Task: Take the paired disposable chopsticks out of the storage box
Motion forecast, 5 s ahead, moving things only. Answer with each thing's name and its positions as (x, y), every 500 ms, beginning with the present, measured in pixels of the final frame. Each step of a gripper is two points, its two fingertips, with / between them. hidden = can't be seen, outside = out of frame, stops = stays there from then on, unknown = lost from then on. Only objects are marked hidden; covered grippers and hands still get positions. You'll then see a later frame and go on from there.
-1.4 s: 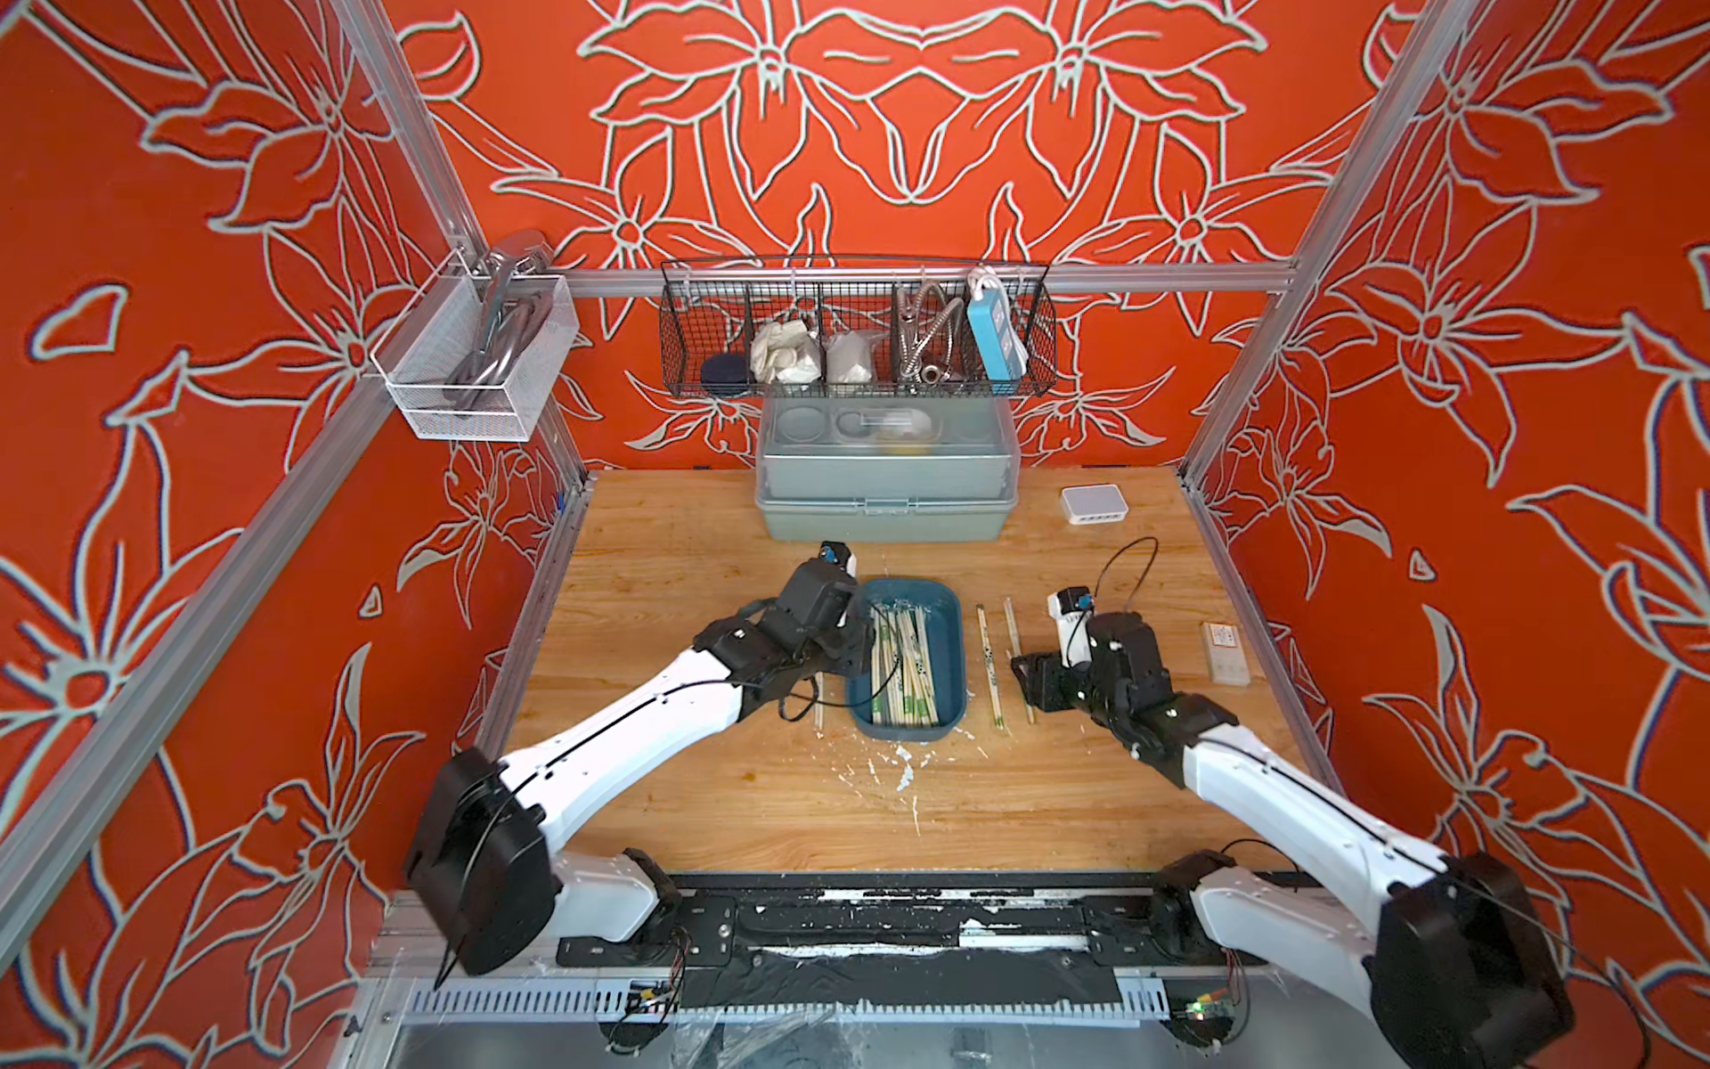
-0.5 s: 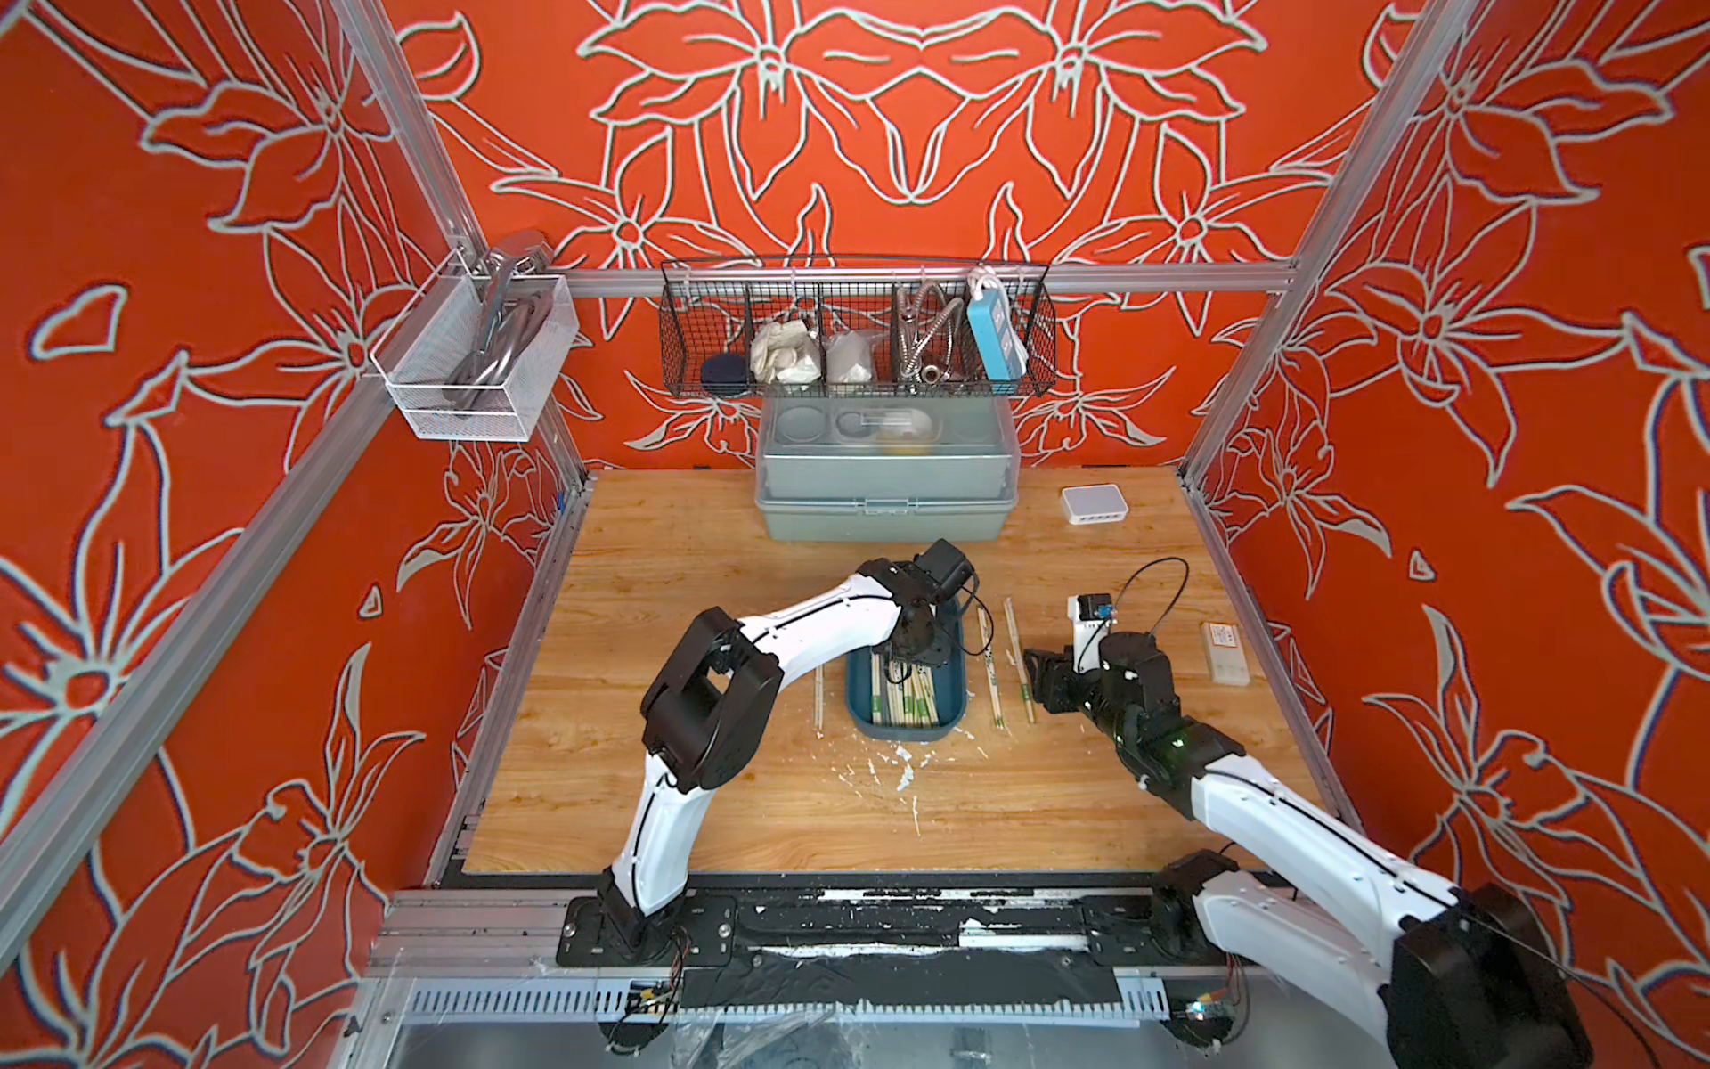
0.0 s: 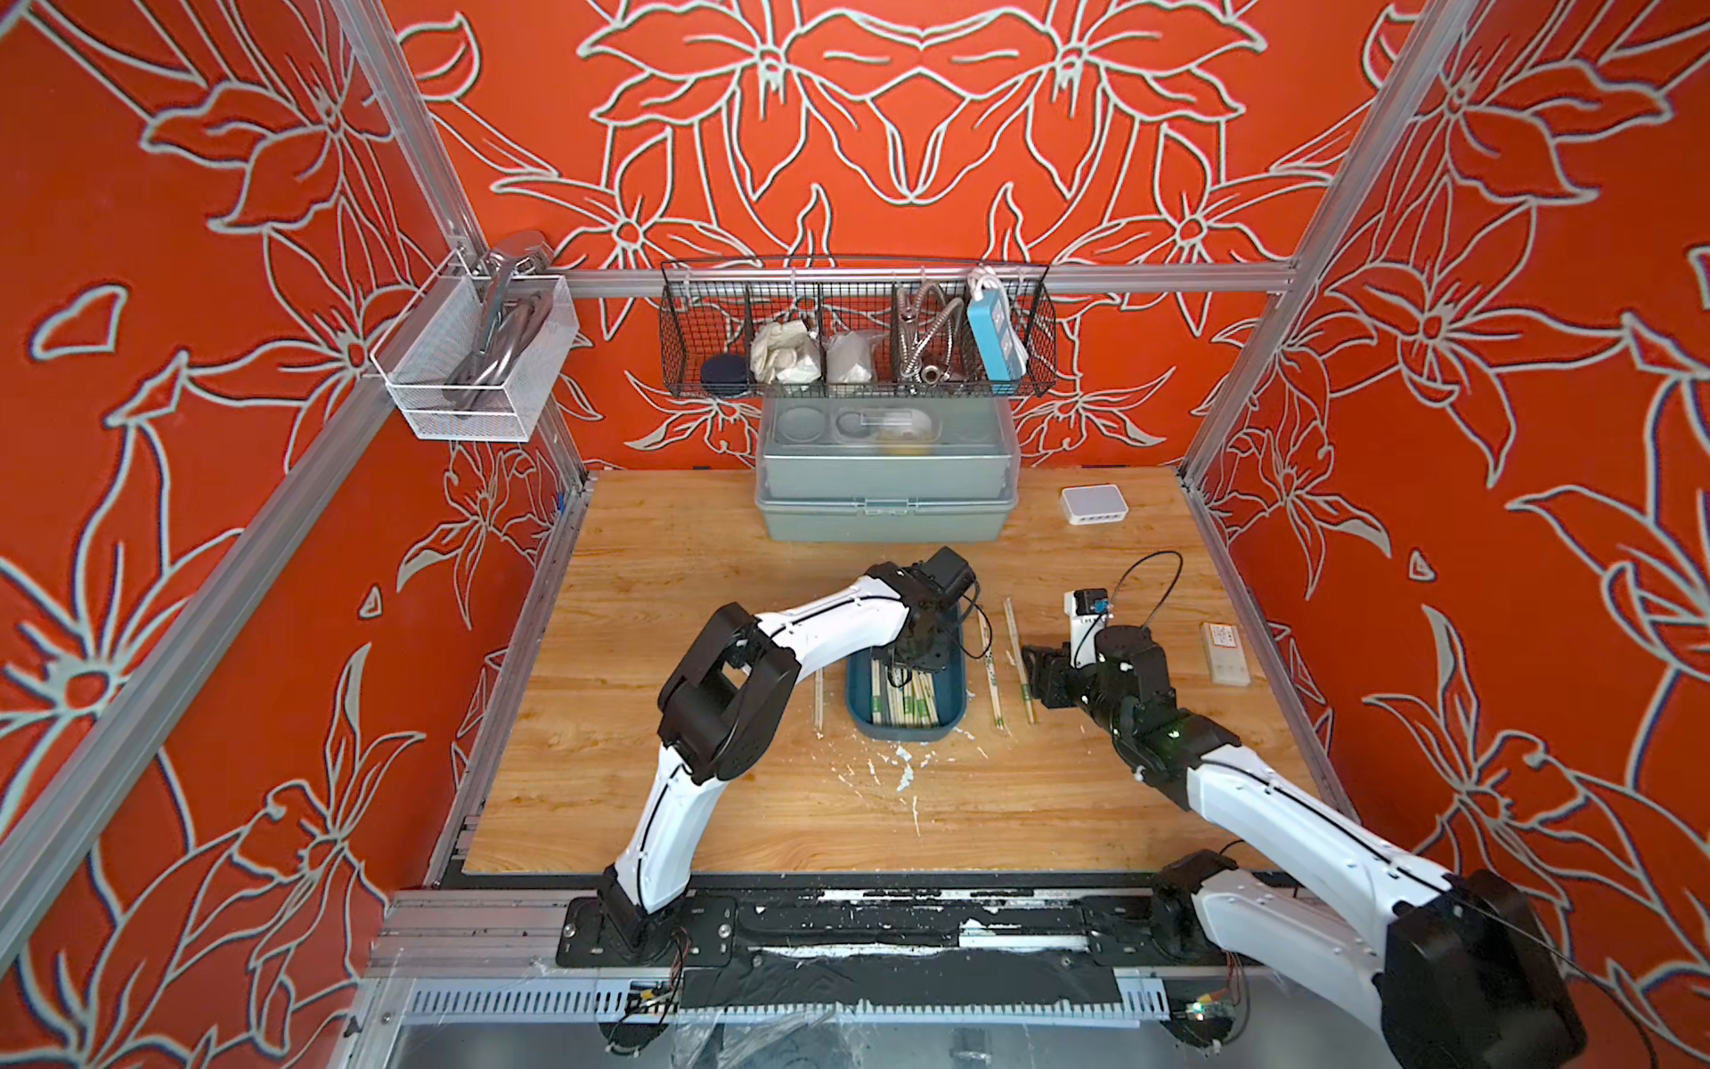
wrapped disposable chopstick pair: (906, 665) (906, 665) (906, 665) (906, 665) (903, 657) (873, 651) (811, 654) (789, 658) stops
robot's left gripper: (905, 657)/(928, 659) (904, 658)/(919, 660) (906, 656)/(913, 657) (905, 649)/(912, 649) (903, 646)/(908, 647) (883, 608)/(888, 608) (795, 637)/(801, 637) (788, 648)/(794, 648) (791, 655)/(799, 655) (785, 656)/(803, 656) (777, 650)/(804, 648)
robot's right gripper: (1024, 649)/(1063, 647) (1022, 650)/(1061, 648) (1021, 650)/(1060, 647) (1020, 652)/(1059, 650) (1020, 654)/(1060, 652) (1017, 643)/(1059, 640) (986, 659)/(1030, 644) (963, 668)/(1007, 641) stops

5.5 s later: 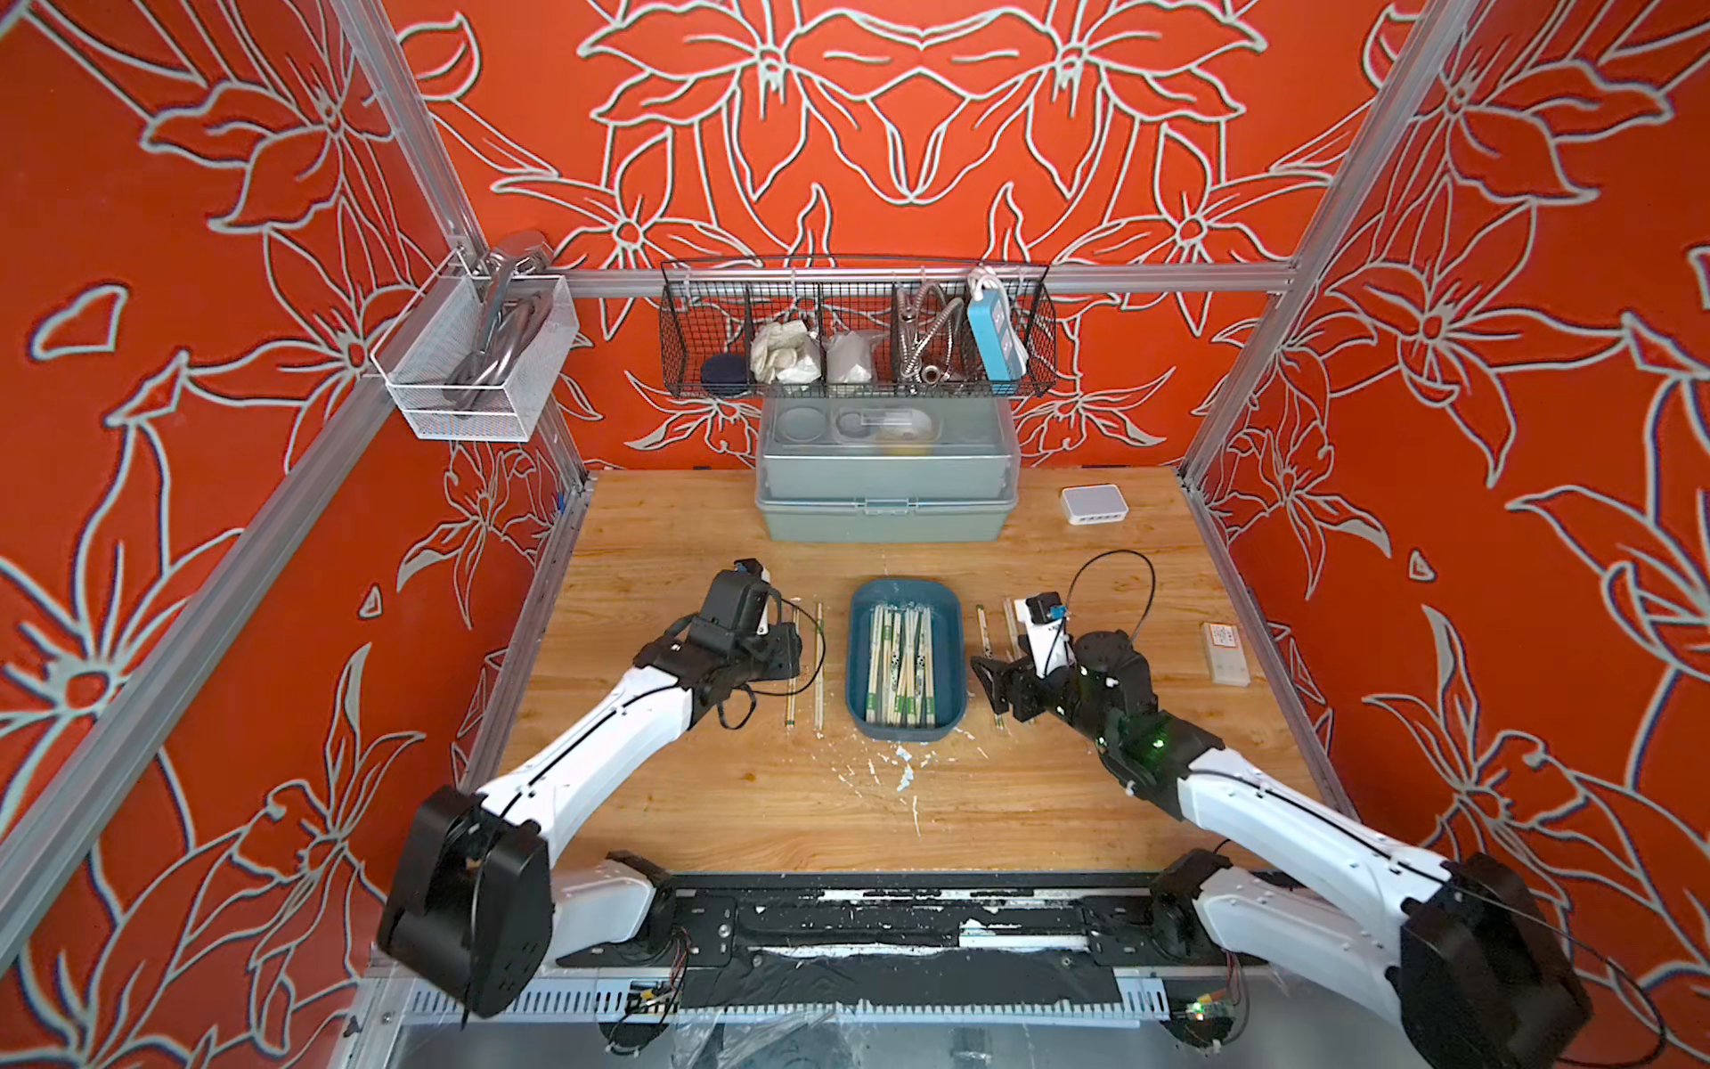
wrapped disposable chopstick pair: (914, 665) (914, 665) (914, 665) (914, 665) (914, 665) (914, 665) (917, 664) (918, 659) (938, 646) (978, 631) (1007, 632)
robot's left gripper: (763, 648)/(800, 645) (781, 673)/(824, 687) stops
robot's right gripper: (971, 661)/(1016, 641) (945, 630)/(979, 619) (908, 628)/(935, 620) (899, 641)/(919, 635) (901, 650)/(919, 645) (901, 651)/(915, 647) (903, 648)/(912, 646) (905, 645)/(913, 644) (906, 627)/(913, 626) (936, 597)/(944, 596) (1030, 616)/(1039, 616)

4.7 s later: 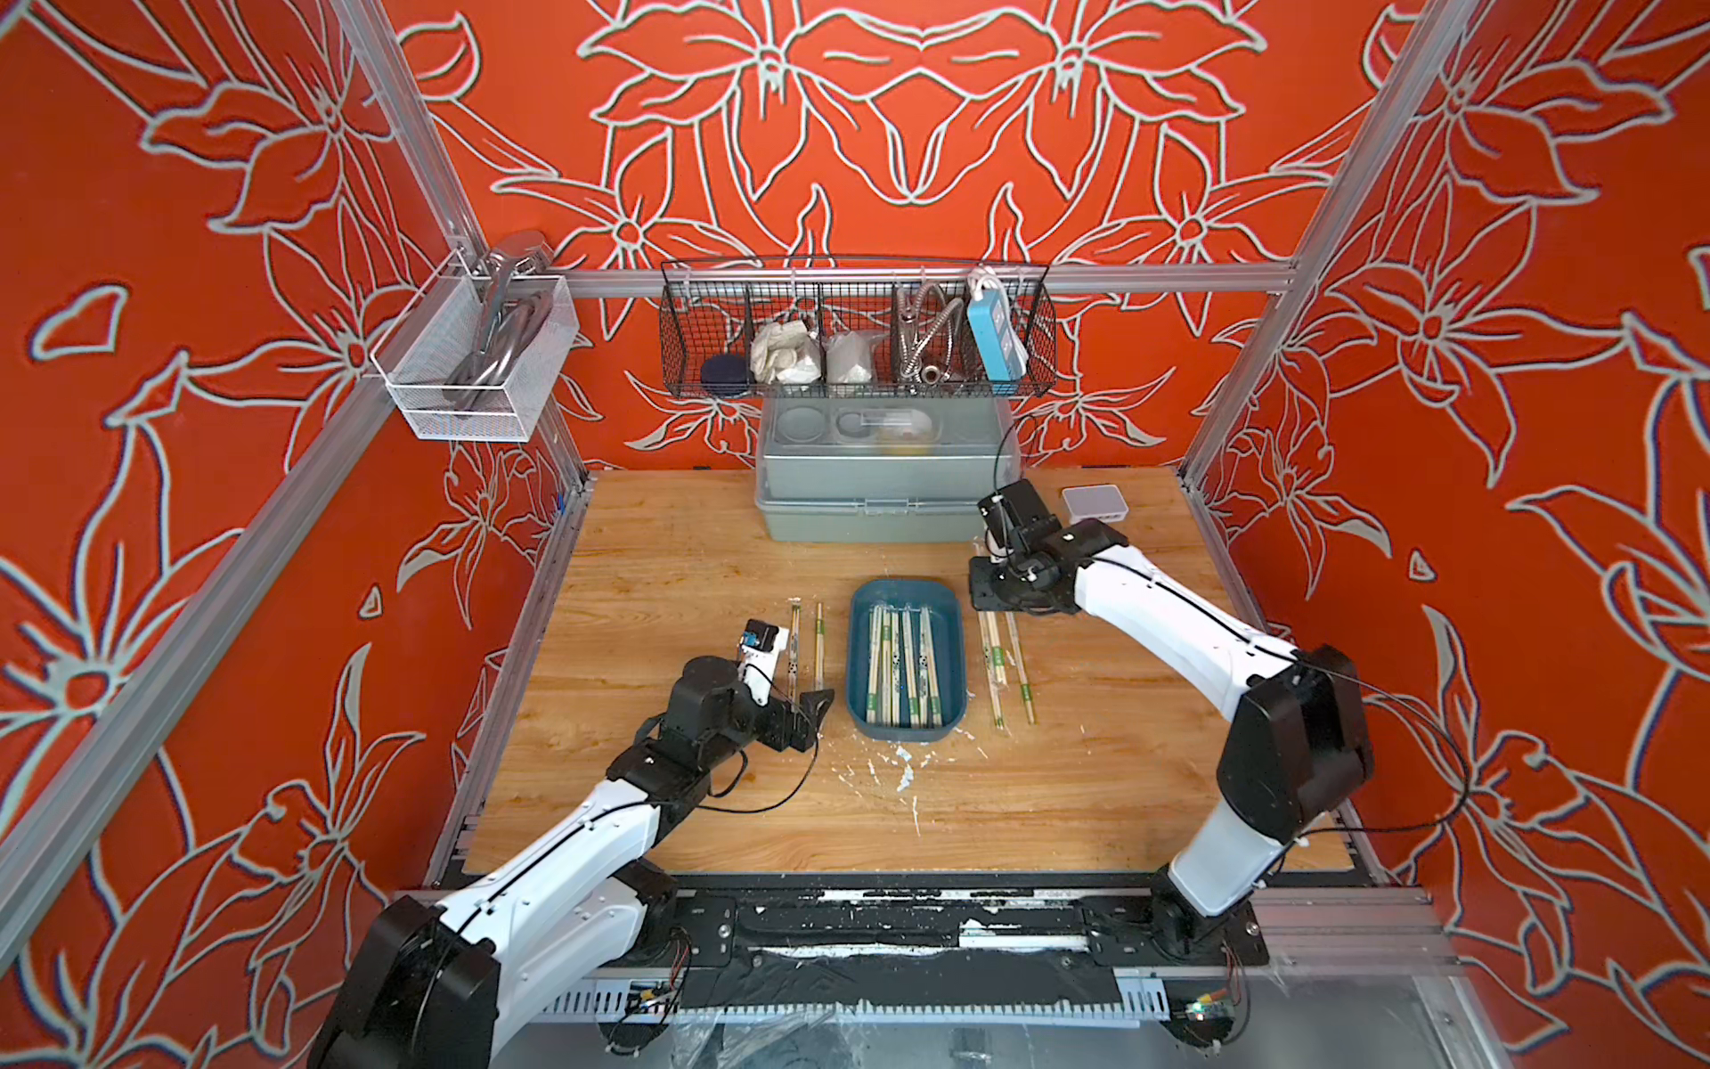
wrapped disposable chopstick pair: (994, 625) (1015, 637) (1036, 648) (1052, 659) stops
robot's left gripper: (776, 670)/(832, 696) (778, 670)/(834, 695) (780, 672)/(835, 697) (781, 672)/(836, 698) (782, 669)/(837, 695) (781, 669)/(837, 694) (785, 660)/(844, 681) (842, 632)/(882, 643) (890, 640)/(916, 646) (903, 638)/(927, 643) (907, 644)/(927, 647)
robot's right gripper: (982, 594)/(990, 594) (1046, 629)/(1054, 629) (1044, 632)/(1052, 632) (1044, 637)/(1051, 637) (1042, 642)/(1053, 642) (1039, 643)/(1057, 643) (1043, 621)/(1072, 621) (1020, 654)/(1053, 648) stops

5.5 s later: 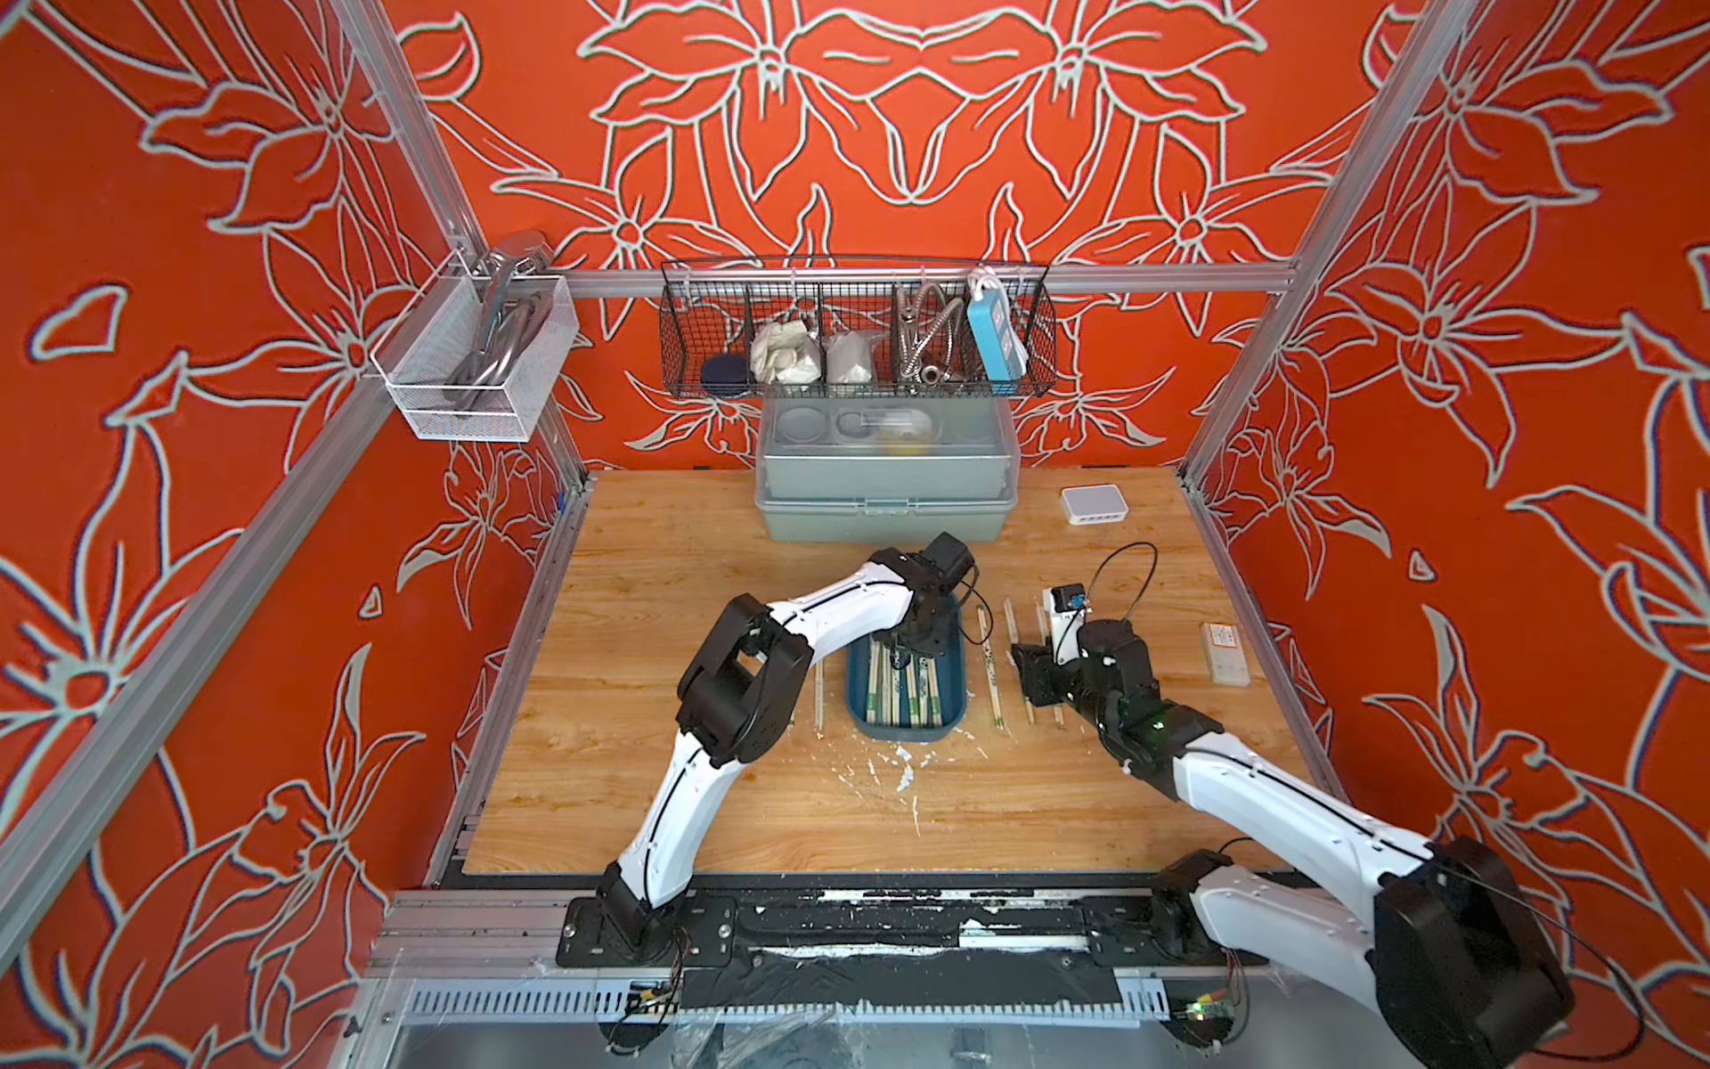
wrapped disposable chopstick pair: (908, 665) (908, 665) (906, 665) (904, 665) (901, 662) (887, 651) (838, 649) (771, 661) stops
robot's left gripper: (907, 641)/(925, 645) (901, 644)/(918, 648) (905, 642)/(916, 645) (909, 643)/(913, 644) (905, 644)/(908, 645) (903, 616)/(906, 616) (849, 610)/(852, 610) (764, 632)/(768, 632) stops
robot's right gripper: (1013, 647)/(1047, 642) (1013, 646)/(1046, 641) (1013, 648)/(1047, 643) (1012, 647)/(1046, 641) (1012, 647)/(1048, 642) (1006, 647)/(1055, 639) (990, 647)/(1039, 635) (981, 654)/(1028, 639) stops

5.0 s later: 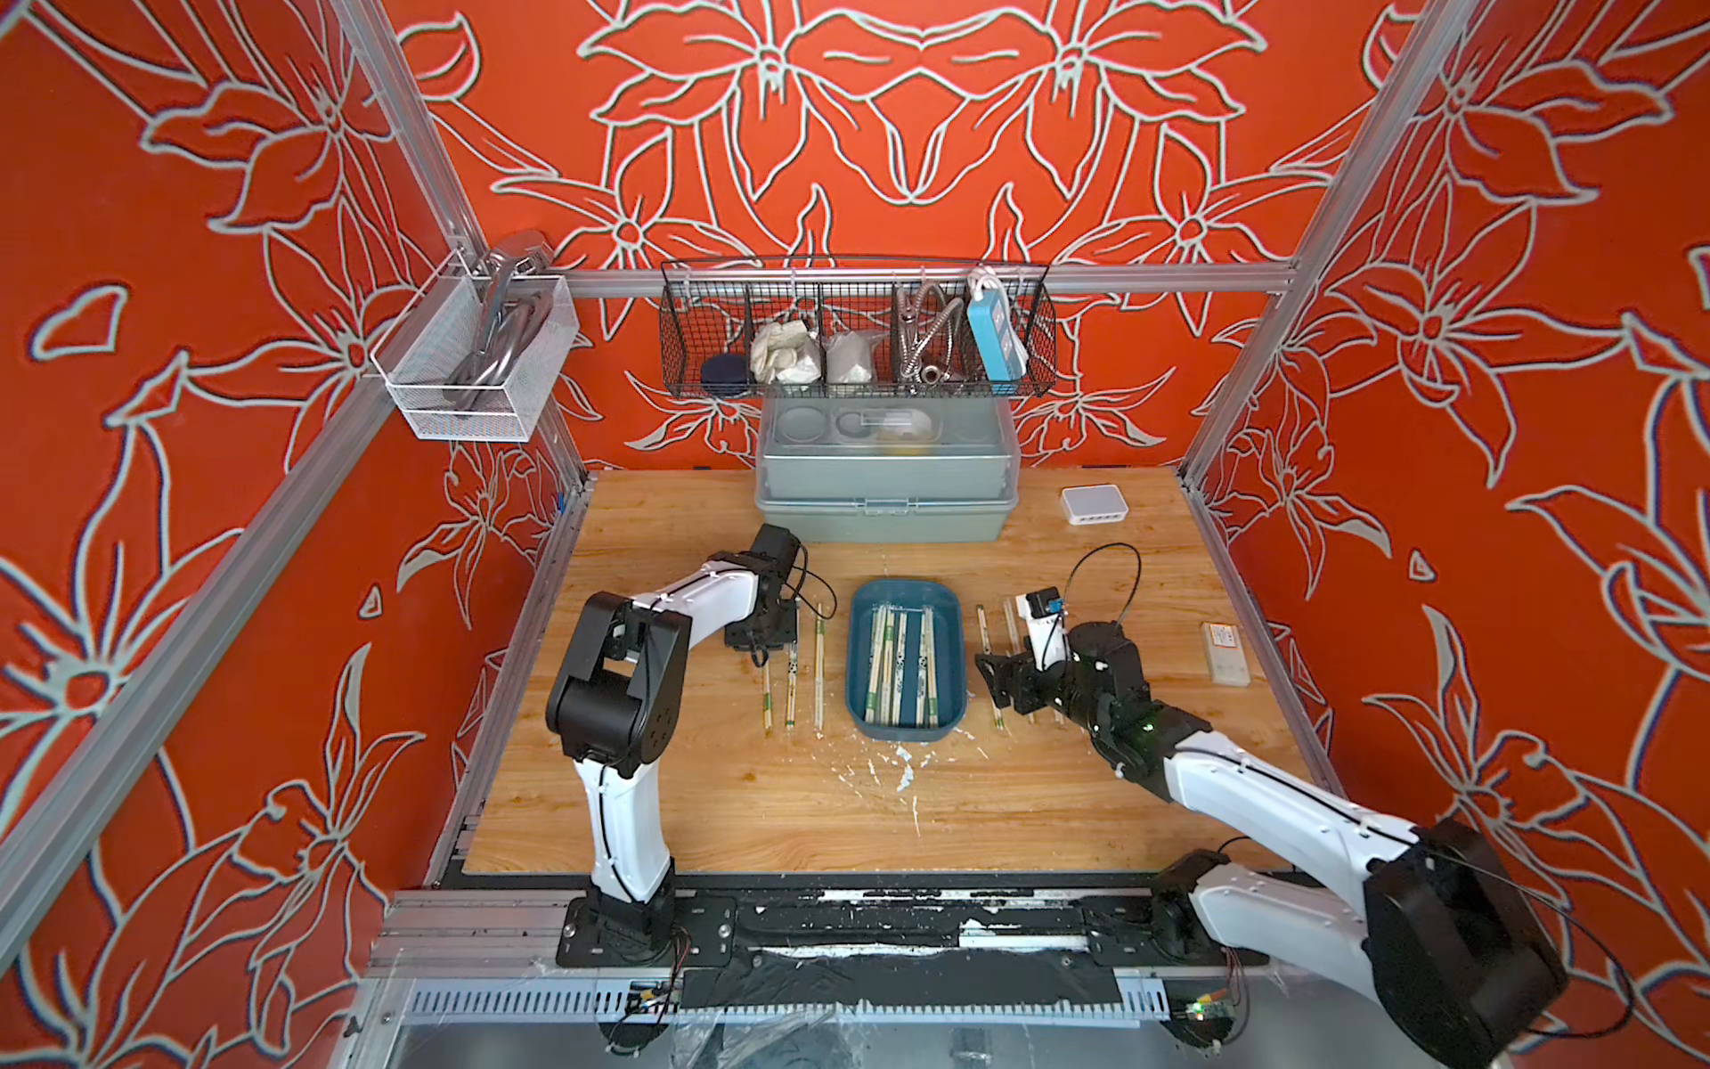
robot's left gripper: (760, 641)/(772, 641) (741, 631)/(789, 627) (750, 627)/(804, 625) (777, 667)/(833, 693) (794, 681)/(846, 718) stops
robot's right gripper: (976, 659)/(1022, 643) (974, 660)/(1021, 644) (977, 649)/(1026, 636) (946, 623)/(984, 609) (909, 642)/(933, 633) stops

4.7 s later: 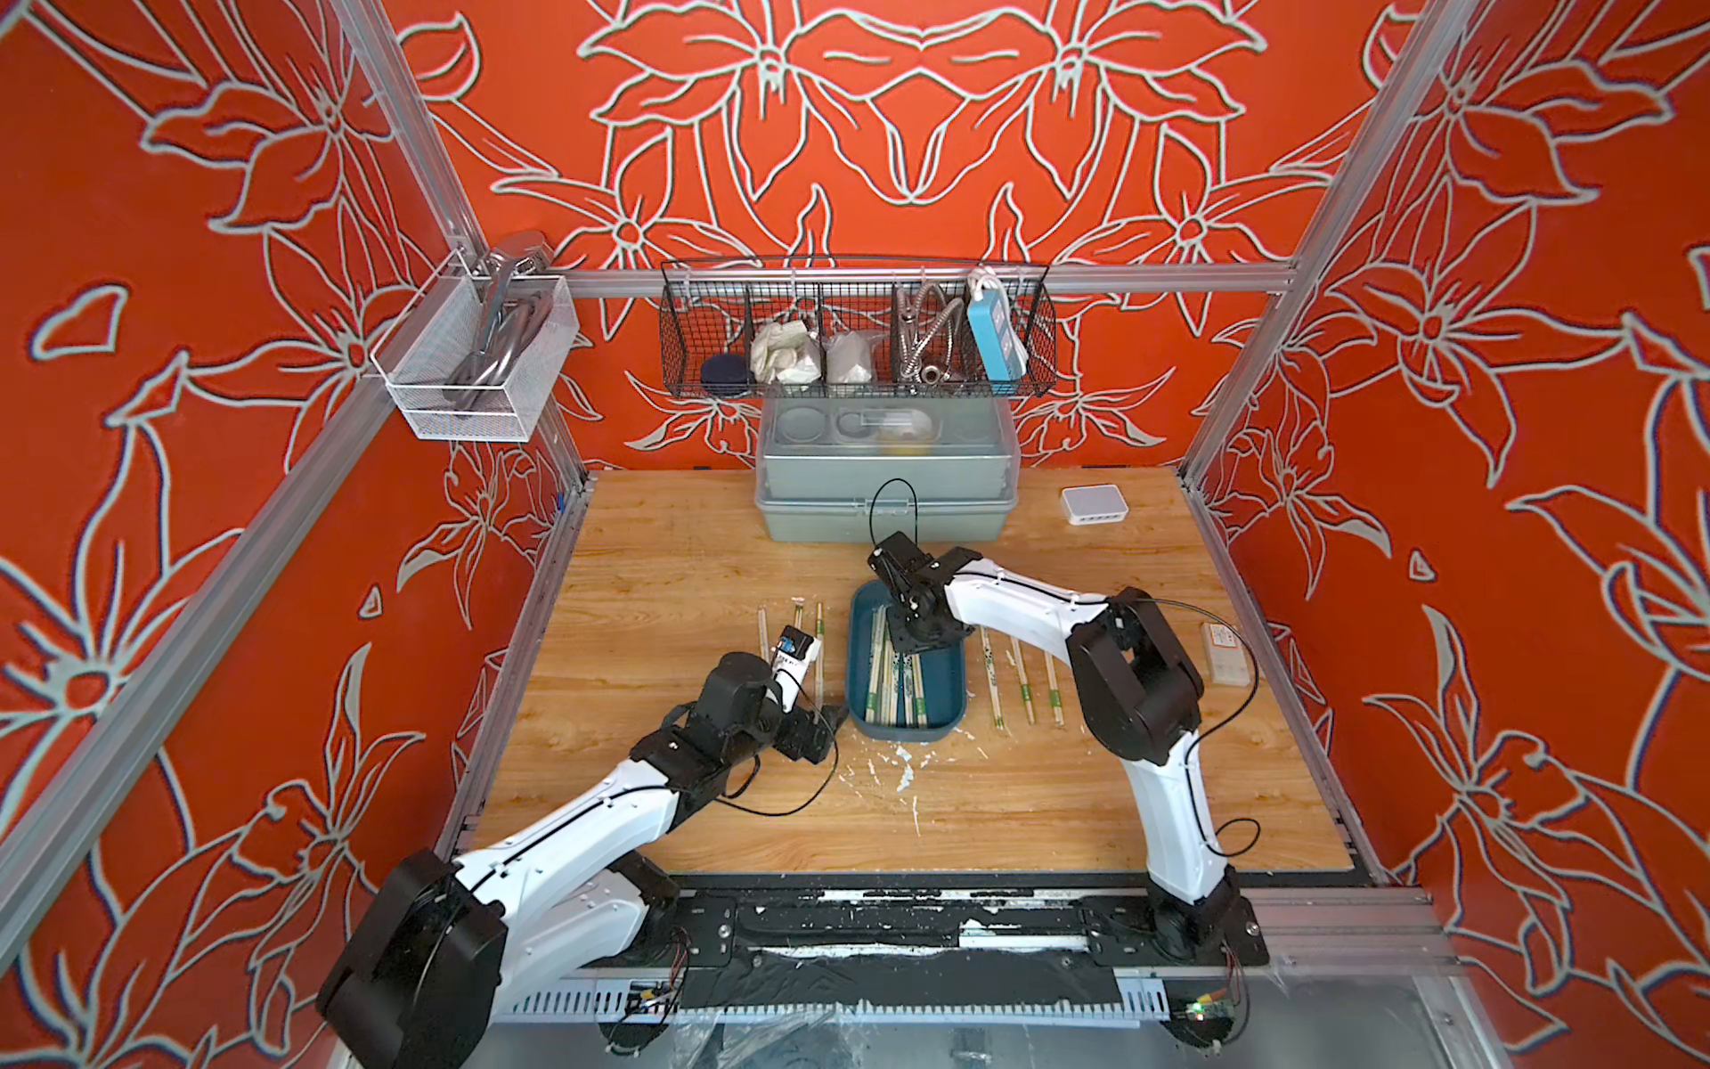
wrapped disposable chopstick pair: (916, 668) (914, 668) (918, 668) (922, 659) (966, 627) (1050, 648) (1079, 661) stops
robot's left gripper: (793, 680)/(847, 712) (794, 680)/(848, 712) (795, 679)/(848, 711) (793, 676)/(849, 709) (790, 673)/(847, 706) (789, 671)/(846, 705) (790, 675)/(846, 708) (791, 674)/(848, 707) (792, 675)/(848, 708) (789, 676)/(847, 706) (830, 620)/(873, 634)
robot's right gripper: (911, 642)/(927, 640) (907, 644)/(919, 642) (909, 641)/(915, 641) (911, 627)/(917, 626) (943, 586)/(949, 586) (1064, 623)/(1070, 624) (1077, 627)/(1083, 627) (1071, 633)/(1077, 633) (1067, 636)/(1080, 636) (1066, 618)/(1094, 620) (1030, 641)/(1067, 639)

